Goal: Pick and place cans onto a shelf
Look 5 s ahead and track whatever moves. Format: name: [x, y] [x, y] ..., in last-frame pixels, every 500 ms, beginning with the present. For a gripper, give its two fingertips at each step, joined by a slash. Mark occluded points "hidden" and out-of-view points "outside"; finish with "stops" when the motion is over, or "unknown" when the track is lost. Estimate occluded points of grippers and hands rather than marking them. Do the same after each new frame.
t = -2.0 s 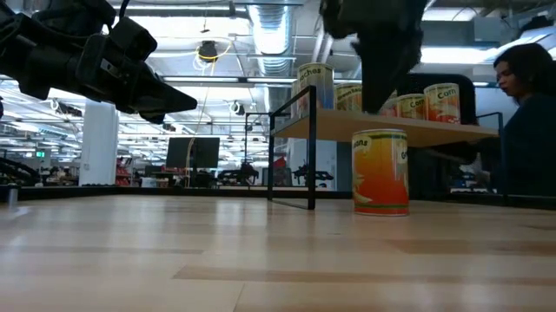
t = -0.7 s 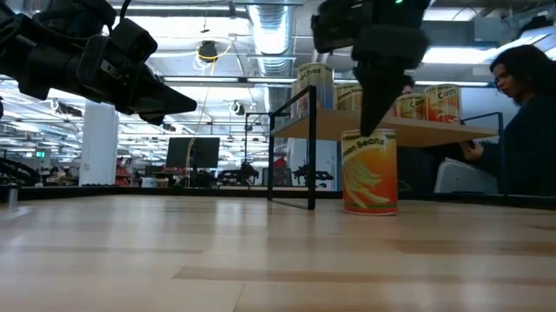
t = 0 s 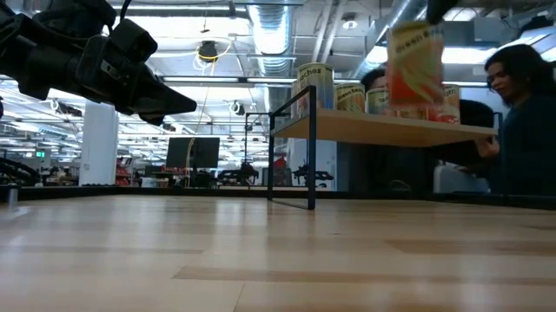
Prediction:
orange green beans can: [415, 64] [366, 63] [363, 88] stops
robot's left gripper: [195, 107]/[195, 107] [196, 107]/[196, 107] [196, 107]/[196, 107] [196, 107]/[196, 107] [196, 108]/[196, 108] [196, 108]/[196, 108] [193, 113]/[193, 113] [193, 109]/[193, 109] [193, 110]/[193, 110] [192, 110]/[192, 110] [171, 68]/[171, 68]
robot's right gripper: [428, 31]/[428, 31] [379, 35]/[379, 35] [371, 61]/[371, 61] [370, 70]/[368, 70] [369, 70]/[366, 69] [367, 66]/[363, 65] [376, 27]/[376, 27] [387, 77]/[387, 77] [375, 80]/[375, 80] [374, 54]/[374, 54] [384, 44]/[384, 44]

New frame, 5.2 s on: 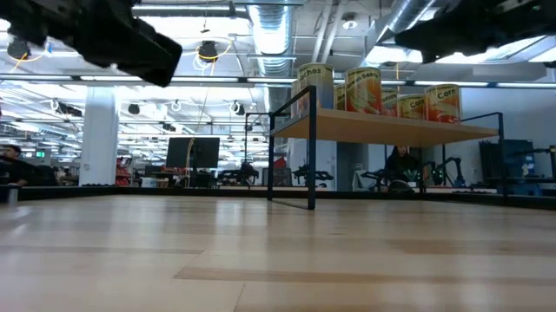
blue tomatoes can: hidden hidden hidden hidden hidden hidden hidden hidden [273, 95] [312, 111] [318, 135]
robot's left gripper: [166, 60]/[166, 60] [69, 20]/[62, 16] outside outside outside outside outside outside [151, 56]/[151, 56] [281, 111]/[281, 111] [282, 96]/[282, 96]
robot's right gripper: [396, 39]/[396, 39] [412, 61]/[412, 61] [406, 72]/[405, 72] stops

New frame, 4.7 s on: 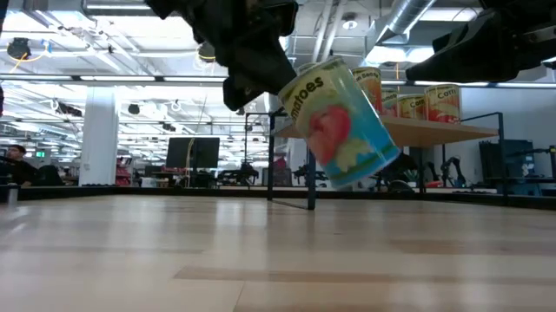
blue tomatoes can: [339, 122] [304, 143] [268, 165] [266, 168] [264, 170] [266, 170] [269, 170] [268, 170] [270, 170] stops
robot's left gripper: [300, 97]/[300, 97] [265, 108]/[265, 108] [264, 115]/[265, 113] [251, 98]/[251, 96] [203, 66]/[203, 66] [200, 89]/[200, 89] [199, 94]/[199, 94] stops
robot's right gripper: [407, 74]/[406, 75] [407, 75]/[406, 75] [409, 82]/[408, 82] [409, 84]/[409, 84] [381, 82]/[381, 83] [302, 84]/[302, 85] [269, 116]/[273, 114] [275, 123]/[275, 117] [267, 119]/[270, 116] [265, 121]/[268, 119] [258, 105]/[263, 104]

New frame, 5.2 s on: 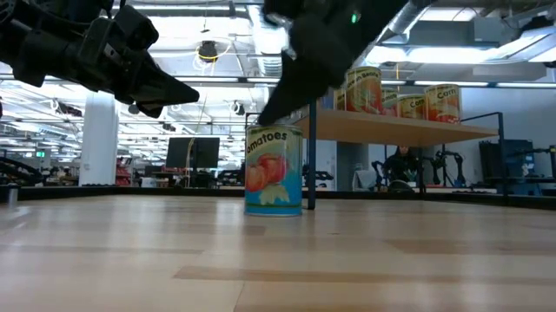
blue tomatoes can: [274, 170] [269, 171] [328, 125] [424, 67] [418, 81] [412, 98] [407, 99] stops
robot's left gripper: [198, 97]/[198, 97] [198, 98]/[198, 98] [198, 98]/[198, 98] [198, 98]/[198, 97] [198, 97]/[198, 97] [198, 98]/[198, 97] [198, 98]/[198, 97] [198, 98]/[198, 97] [199, 92]/[198, 91] [198, 70]/[198, 70] [177, 59]/[177, 59]
robot's right gripper: [262, 120]/[267, 119] [265, 133]/[265, 132] [330, 73]/[330, 73] [429, 30]/[429, 30] [413, 54]/[413, 54] [401, 78]/[401, 78] [397, 78]/[398, 77] [394, 53]/[396, 52] [386, 45]/[386, 45] [404, 50]/[403, 50] [426, 55]/[426, 55]

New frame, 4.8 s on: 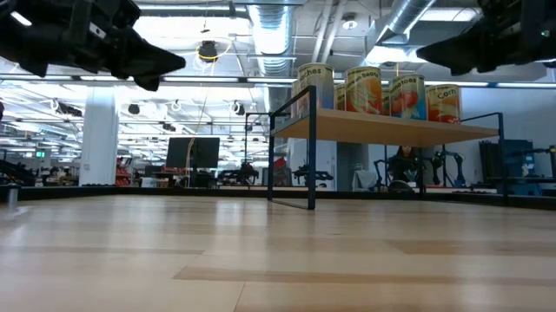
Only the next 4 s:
robot's left gripper: [185, 64]/[185, 64] [164, 75]/[164, 75] [146, 70]/[146, 69] [145, 74]/[145, 74] [147, 79]/[147, 79] stops
robot's right gripper: [416, 52]/[416, 52] [437, 60]/[437, 60] [439, 74]/[438, 74] [435, 77]/[435, 78] [428, 89]/[428, 90] stops

